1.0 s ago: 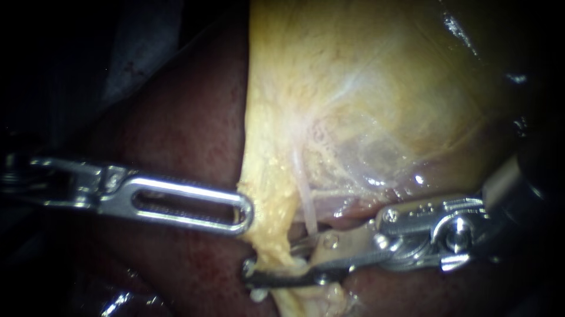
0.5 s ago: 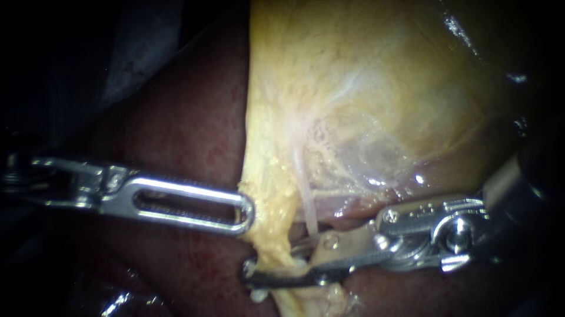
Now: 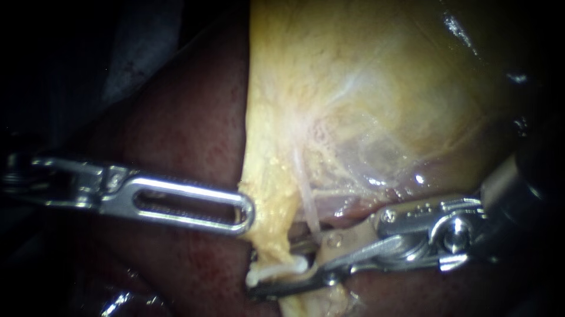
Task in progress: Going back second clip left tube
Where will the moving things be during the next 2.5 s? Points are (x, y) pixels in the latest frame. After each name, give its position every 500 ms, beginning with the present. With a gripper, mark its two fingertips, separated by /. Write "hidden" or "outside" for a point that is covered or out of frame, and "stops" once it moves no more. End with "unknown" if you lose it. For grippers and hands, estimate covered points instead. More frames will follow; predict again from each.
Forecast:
white surgical clip: (275, 285) (275, 285) (275, 284) (274, 281) (279, 282) (291, 284)
yellow duct tube: (274, 235) (274, 235) (271, 234) (268, 232) (277, 233) (297, 234)
left gripper: (254, 216)/(247, 211) (253, 216)/(247, 211) (251, 211)/(245, 208) (248, 208)/(242, 205) (260, 208)/(253, 206) (290, 209)/(282, 209)
right gripper: (255, 252)/(251, 293) (253, 247)/(251, 293) (290, 234)/(288, 284) (350, 196)/(348, 248) (387, 163)/(388, 219) (395, 160)/(396, 217)

